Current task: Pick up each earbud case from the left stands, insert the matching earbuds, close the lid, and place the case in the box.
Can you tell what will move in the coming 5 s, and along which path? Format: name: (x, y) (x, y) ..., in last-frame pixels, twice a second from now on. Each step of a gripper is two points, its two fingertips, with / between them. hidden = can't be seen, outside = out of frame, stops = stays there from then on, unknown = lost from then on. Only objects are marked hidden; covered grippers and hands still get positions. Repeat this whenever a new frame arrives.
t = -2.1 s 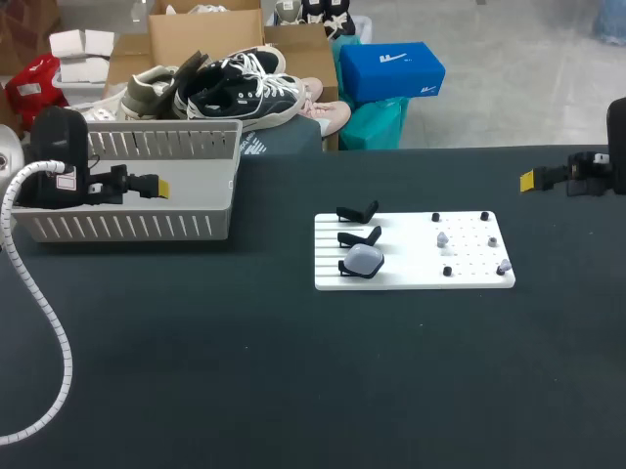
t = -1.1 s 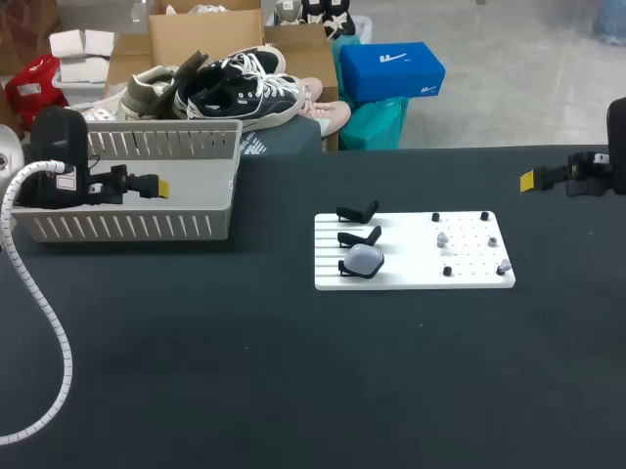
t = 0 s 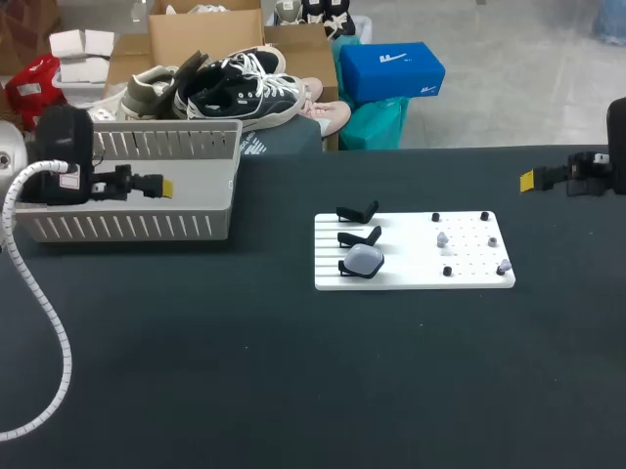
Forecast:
robot's left gripper: (125, 195)/(169, 192) (155, 168)/(192, 183) (206, 167)/(222, 202) (266, 191)/(268, 231) (302, 211)/(301, 252) (320, 225)/(320, 256) (339, 239)/(338, 259) (344, 243)/(344, 262) (347, 250)/(347, 270) (353, 250)/(354, 270) (357, 250)/(358, 269)

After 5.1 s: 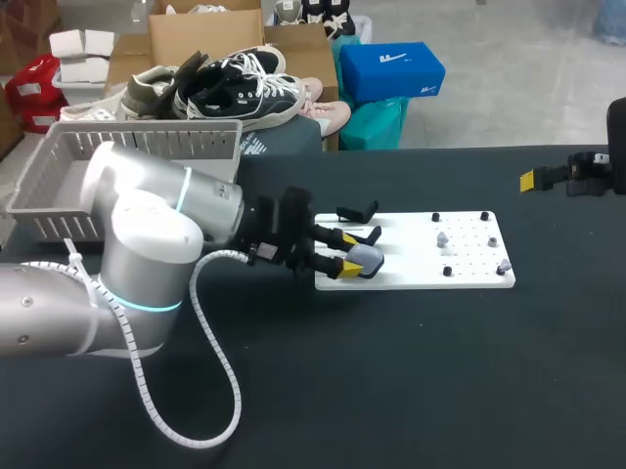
lavender earbud case: (363, 259) (363, 258) (364, 258) (365, 240) (364, 224) (362, 224) (362, 224) (372, 227) (389, 230) (393, 230) (394, 232)
robot's left gripper: (358, 250)/(359, 269) (360, 252)/(361, 269) (360, 255)/(361, 267) (359, 237)/(359, 249) (363, 220)/(363, 233) (359, 221)/(361, 234) (359, 221)/(360, 234) (373, 227)/(373, 241) (390, 226)/(390, 239) stops
robot's right gripper: (524, 185)/(567, 189) (524, 185)/(567, 189) (524, 185)/(567, 189) (524, 185)/(567, 189) (524, 185)/(567, 189) (524, 185)/(567, 189) (524, 185)/(567, 189) (524, 185)/(567, 189) (515, 194)/(556, 190) (484, 210)/(524, 198) (458, 233)/(497, 219)

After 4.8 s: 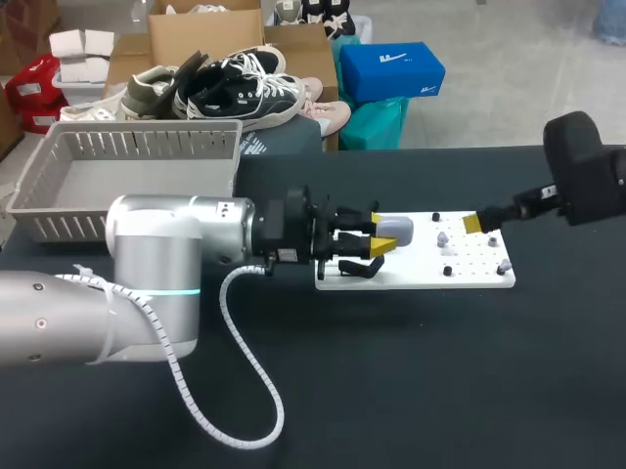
robot's right gripper: (468, 225)/(507, 211) (435, 241)/(475, 226) (410, 244)/(451, 232) (403, 244)/(444, 236) (400, 245)/(441, 237) (402, 243)/(444, 236) (402, 242)/(444, 235) (400, 240)/(443, 234) (404, 219)/(446, 210) (459, 206)/(503, 184) (501, 246)/(548, 219)

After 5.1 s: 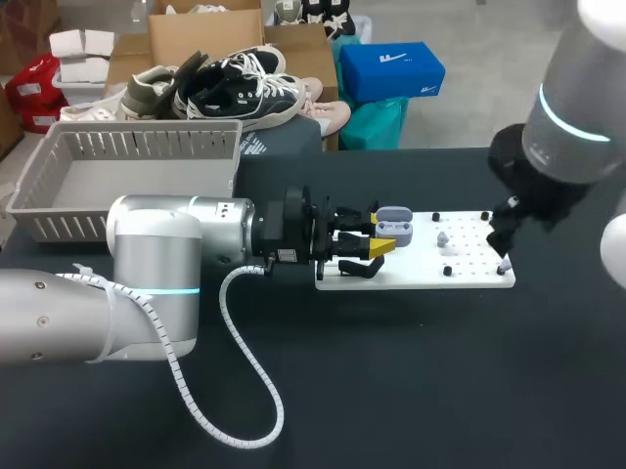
robot's right gripper: (502, 249)/(543, 225) (499, 274)/(534, 251) (500, 275)/(525, 259) (501, 273)/(520, 261) (503, 272)/(519, 262) (507, 271)/(515, 266) (509, 268)/(517, 263) (506, 237)/(514, 231) (471, 215)/(478, 208) (448, 214)/(455, 207) (446, 212)/(453, 204)

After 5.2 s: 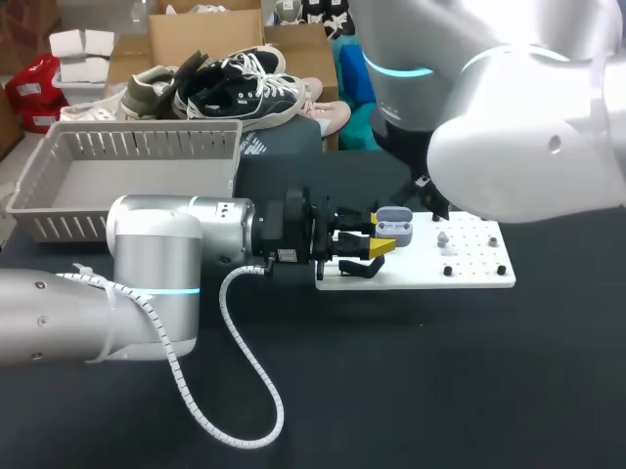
lavender earbud: hidden hidden (447, 210) (444, 210) (434, 213) (432, 211) (426, 209) (417, 214) (413, 223) stops
robot's right gripper: (446, 212)/(454, 205) (448, 210)/(458, 206) (443, 216)/(454, 213) (442, 216)/(452, 213) (432, 217)/(443, 215) (431, 214)/(442, 212) (423, 211)/(434, 210) (414, 216)/(425, 214) (412, 225)/(423, 224) stops

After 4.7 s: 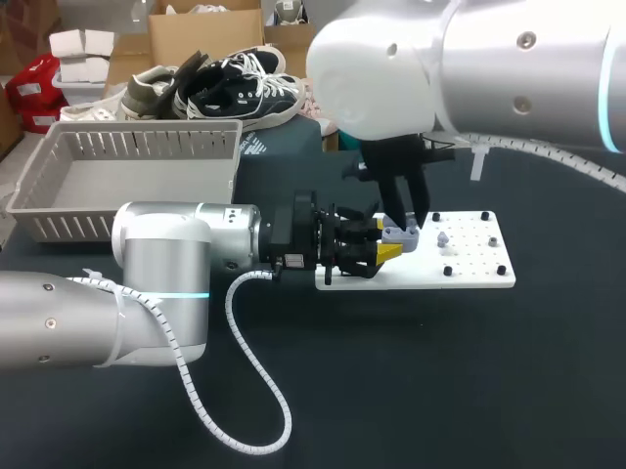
robot's right gripper: (410, 226)/(420, 225) (409, 228)/(420, 226) (411, 230)/(422, 229) (408, 234)/(428, 231) (403, 225)/(424, 223) (399, 227)/(420, 225) (400, 234)/(420, 234) (400, 246)/(423, 245) (406, 251)/(430, 250) (409, 242)/(434, 242) (412, 238)/(438, 237)

